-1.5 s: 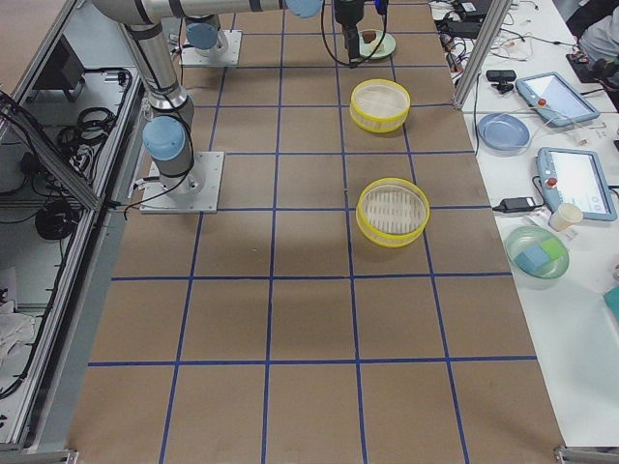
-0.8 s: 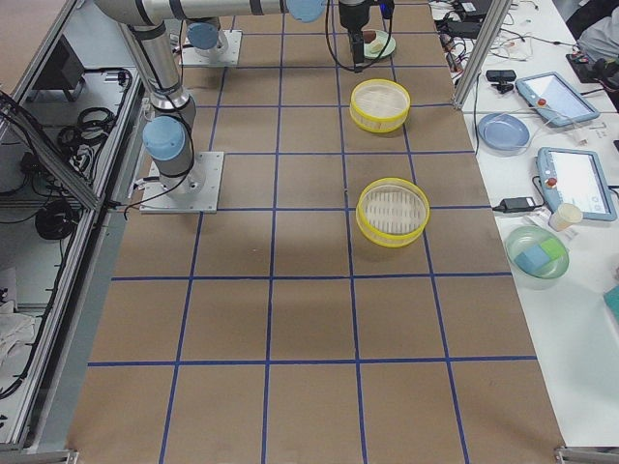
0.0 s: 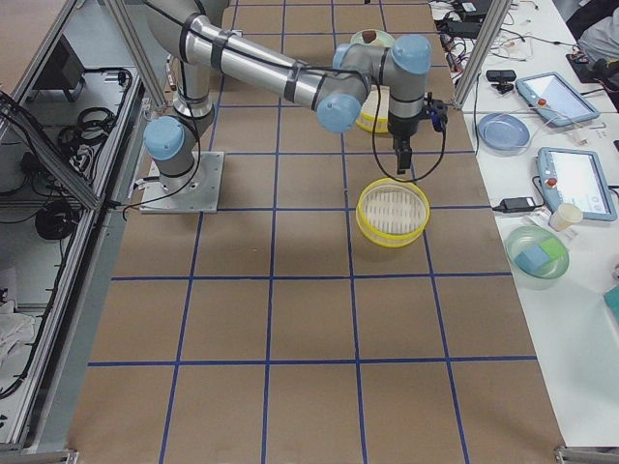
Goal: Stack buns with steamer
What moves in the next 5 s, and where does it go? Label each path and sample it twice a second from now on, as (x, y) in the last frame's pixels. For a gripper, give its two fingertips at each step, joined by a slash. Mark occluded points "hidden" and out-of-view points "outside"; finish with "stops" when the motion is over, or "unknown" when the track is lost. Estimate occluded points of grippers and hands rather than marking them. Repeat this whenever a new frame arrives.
yellow slatted steamer tray: (393, 212) (393, 212) (393, 212) (392, 212) (391, 213) (393, 205) (392, 179) (389, 152) (384, 137) (379, 122) (382, 111)
white bun: (376, 45) (376, 45) (376, 45) (376, 45) (376, 45) (380, 39) (386, 48) (390, 61) hidden hidden hidden
robot's left gripper: outside/(367, 6) (374, 18)/(379, 29) (374, 33)/(380, 43) (377, 38)/(383, 47) (375, 49)/(380, 55) (381, 45)/(383, 47) (392, 46)/(393, 47) (392, 73)/(394, 73) (383, 93)/(385, 94) (379, 89)/(391, 91) (379, 85)/(393, 86)
robot's right gripper: (398, 151)/(401, 174) (403, 206)/(408, 230) (397, 227)/(405, 251) (396, 237)/(401, 251) (398, 241)/(399, 244) (402, 234)/(402, 237) (400, 207)/(401, 209) (393, 173)/(393, 175) (384, 148)/(384, 150) (384, 145)/(384, 147) (384, 140)/(385, 142)

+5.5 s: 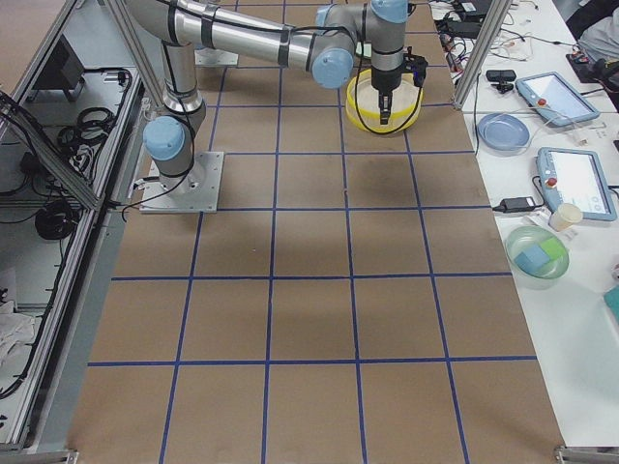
robot's left gripper: (383, 57)/(395, 60) (379, 31)/(385, 38) (375, 25)/(376, 34) (374, 28)/(372, 37) (374, 28)/(374, 37) (371, 38)/(373, 44) (368, 42)/(369, 46) (374, 38)/(374, 39) (383, 27)/(383, 29) (393, 31)/(394, 32) (392, 52)/(394, 53)
robot's right gripper: (384, 122)/(384, 124) (389, 103)/(389, 105) (382, 102)/(382, 103) (381, 107)/(380, 108) (381, 109)/(381, 111) (381, 111)/(380, 112) (380, 112)/(380, 114) (380, 110)/(379, 112) (381, 108)/(380, 112) (380, 87)/(378, 101) (349, 56)/(349, 74)

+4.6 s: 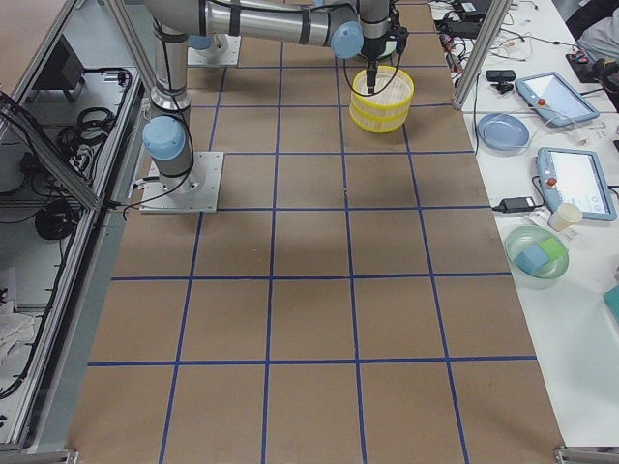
brown bun: hidden hidden (385, 68) (390, 82) stops
robot's left gripper: (394, 35)/(395, 36) (390, 59)/(391, 59) (388, 72)/(390, 72) (384, 69)/(395, 70) (385, 53)/(395, 56) (370, 15)/(376, 24) outside outside outside stops
robot's right gripper: (373, 76)/(372, 93) (343, 50)/(344, 69) (334, 38)/(336, 57) (340, 44)/(343, 62) (341, 46)/(343, 64) (342, 43)/(344, 62) (346, 42)/(349, 61) stops

